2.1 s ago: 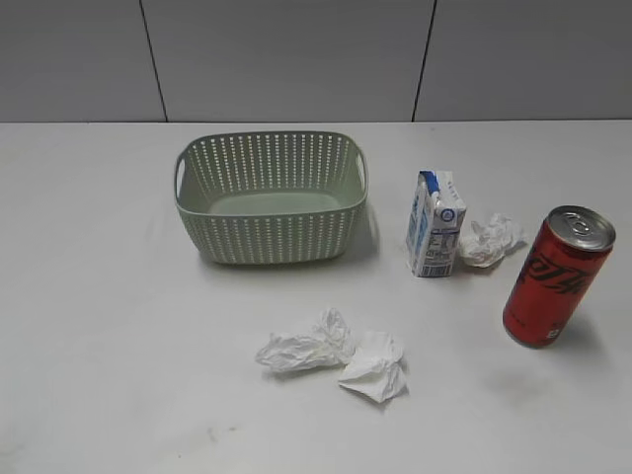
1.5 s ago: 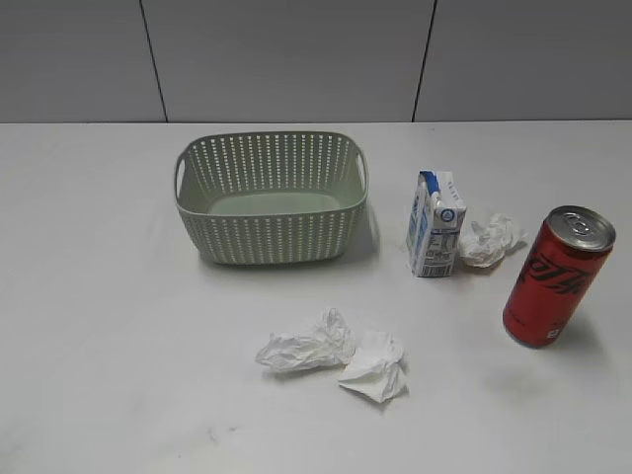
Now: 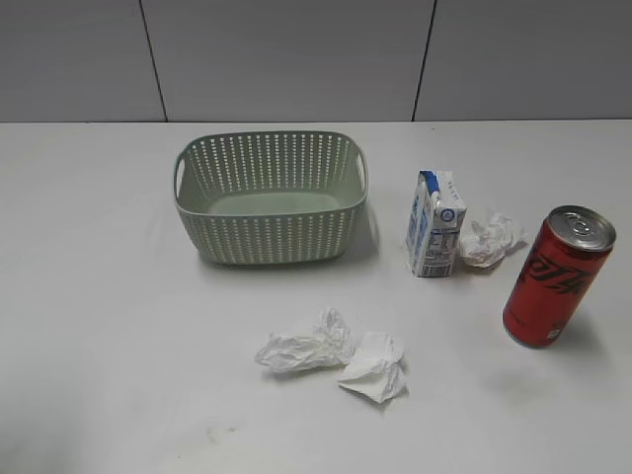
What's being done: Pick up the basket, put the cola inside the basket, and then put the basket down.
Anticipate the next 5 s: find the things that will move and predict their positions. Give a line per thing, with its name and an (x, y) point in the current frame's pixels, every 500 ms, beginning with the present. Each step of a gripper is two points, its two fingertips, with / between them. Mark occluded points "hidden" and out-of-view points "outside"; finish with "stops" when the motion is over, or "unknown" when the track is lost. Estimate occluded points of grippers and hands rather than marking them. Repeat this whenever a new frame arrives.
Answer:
green perforated plastic basket: (271, 198) (271, 198) (271, 198) (271, 198) (271, 198) (271, 204) (264, 191) (253, 197) (257, 291) (270, 286) (294, 284)
robot's left gripper: outside outside/(24, 115) (87, 102)/(143, 112) (155, 169)/(202, 173) (168, 196)/(212, 200) (191, 202)/(191, 202) (184, 206)/(184, 206) (126, 193)/(126, 193) (140, 292)/(140, 292) (148, 287)/(148, 287) (180, 286)/(180, 286)
robot's right gripper: outside outside outside outside outside outside outside outside outside outside (563, 224)/(630, 217)

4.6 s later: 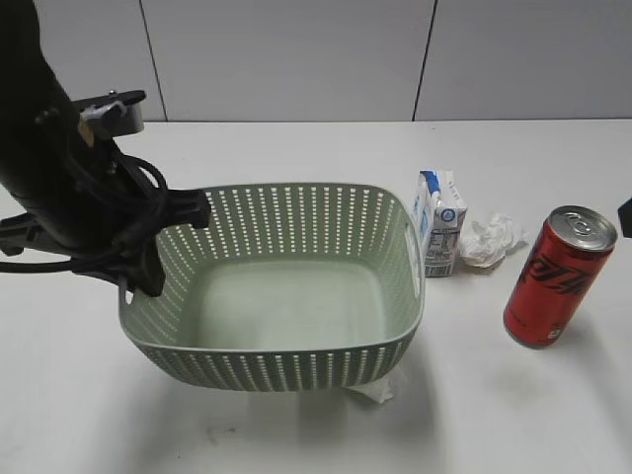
green perforated plastic basket: (275, 285) (300, 283) (301, 283) (301, 282) (302, 282) (298, 280) (306, 296) (308, 300) (308, 301) (300, 304) (288, 296)
red cola can: (558, 276) (559, 277) (563, 278) (566, 278) (565, 279) (567, 286) (580, 174) (432, 193) (362, 250) (350, 272) (340, 267)
robot's left gripper: (159, 287)/(159, 287) (182, 284)/(182, 284) (183, 282)/(183, 282) (183, 282)/(183, 282) (184, 280)/(184, 280) (181, 278)/(181, 278) (191, 302)/(191, 302) (197, 297)/(197, 297) (196, 298)/(196, 298) (186, 308)/(186, 308) (178, 293)/(178, 293)
robot's right gripper: outside (550, 232)/(615, 223) (549, 227)/(614, 217) (558, 210)/(625, 199) (540, 266)/(601, 254) (546, 278)/(599, 267) (611, 163)/outside (386, 138)/(442, 111) (331, 265)/(375, 231) (311, 257)/(364, 217) (367, 76)/(428, 43)

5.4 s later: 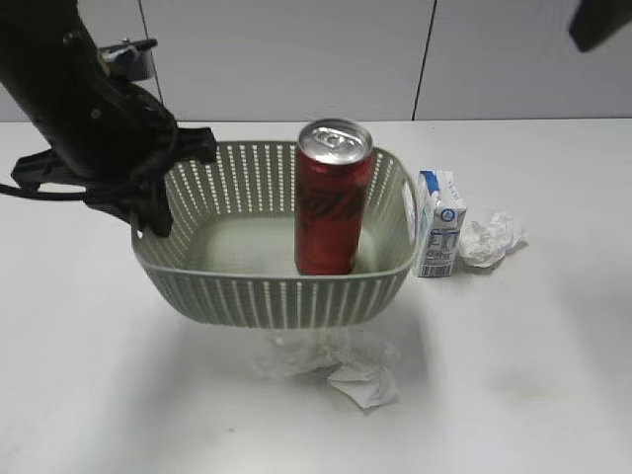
green perforated plastic basket: (276, 233) (281, 181) (287, 202) stops
red cola can: (332, 199) (322, 145) (325, 173) stops
robot's left gripper: (166, 229)/(166, 229) (186, 180)/(186, 180) (206, 204)/(206, 204) (186, 200)/(237, 193) (116, 123)/(173, 121) outside/(46, 96) outside outside outside outside outside
robot's right gripper: (590, 40)/outside outside outside outside outside outside outside outside outside outside outside

